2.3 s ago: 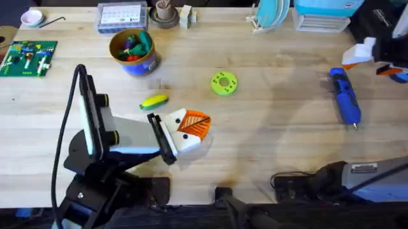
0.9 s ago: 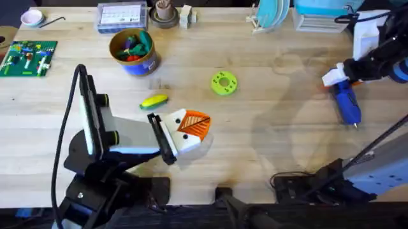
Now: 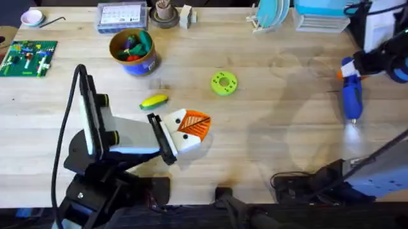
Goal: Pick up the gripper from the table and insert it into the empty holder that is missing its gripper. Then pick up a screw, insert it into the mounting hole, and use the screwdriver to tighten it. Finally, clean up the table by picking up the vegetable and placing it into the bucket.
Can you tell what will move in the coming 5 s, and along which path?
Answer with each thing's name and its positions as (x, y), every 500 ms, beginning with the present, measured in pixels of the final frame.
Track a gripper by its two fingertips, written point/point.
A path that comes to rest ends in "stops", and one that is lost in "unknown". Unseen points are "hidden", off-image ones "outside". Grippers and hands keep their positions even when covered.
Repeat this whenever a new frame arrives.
blue electric screwdriver: (351, 89) (354, 67) (357, 45) (315, 32) (245, 27) (208, 33) (190, 46) (179, 54) (177, 57) (175, 59) (176, 52)
right gripper: (338, 76)/(354, 77) (348, 48)/(363, 48) (359, 19)/(371, 19) (316, 11)/(327, 7) (240, 14)/(250, 6) (198, 26)/(206, 17) (177, 48)/(183, 35) (164, 61)/(169, 46) (162, 63)/(167, 48) (160, 65)/(166, 50) (160, 59)/(166, 45)

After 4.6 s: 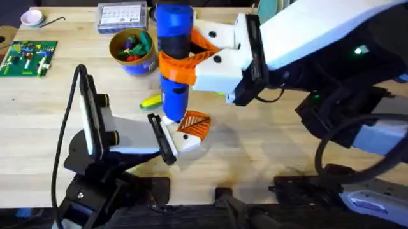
blue electric screwdriver: (174, 59) (176, 50) (175, 55) (175, 60) (175, 61) (174, 62) (175, 63) (193, 62) (224, 60) (255, 58) (255, 54)
right gripper: (160, 65)/(165, 50) (160, 58)/(166, 44) (160, 63)/(166, 48) (160, 66)/(165, 52) (160, 66)/(165, 52) (160, 67)/(165, 53) (160, 70)/(166, 55) (180, 66)/(186, 52) (211, 58)/(219, 47) (243, 49)/(252, 41) (241, 50)/(250, 41)

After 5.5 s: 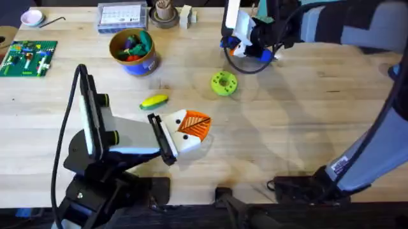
yellow and green toy corn: (154, 102) (154, 102) (154, 102) (154, 102) (154, 102) (154, 102) (154, 102) (154, 102) (154, 102) (154, 102) (152, 90)
left gripper: (210, 117)/(211, 119) (210, 117)/(211, 119) (201, 101)/(221, 137) (201, 101)/(221, 137) (191, 95)/(215, 126) (155, 81)/(191, 108) (138, 74)/(175, 102) (145, 85)/(175, 113) (148, 91)/(173, 114) (155, 96)/(168, 107) (153, 84)/(165, 95)
right gripper: (231, 53)/(240, 42) (226, 62)/(243, 38) (233, 29)/(249, 8) outside outside outside outside (280, 9)/(295, 0) (286, 10)/(300, 0) stops

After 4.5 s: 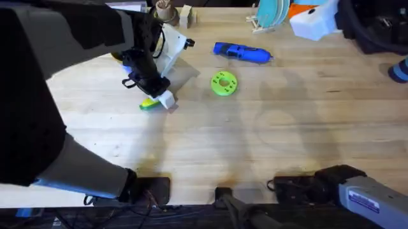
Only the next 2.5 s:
yellow and green toy corn: (154, 102) (152, 90) (146, 74) (135, 51) (129, 42) (127, 42)
left gripper: (155, 96)/(168, 107) (153, 84)/(165, 95) (147, 68)/(159, 78) (135, 44)/(147, 54) (127, 26)/(148, 37) (120, 12)/(159, 26)
right gripper: (288, 10)/(301, 0) (288, 10)/(301, 0) (288, 10)/(301, 0) (288, 10)/(301, 0) (305, 7)/(321, 0) (335, 2)/(354, 0)

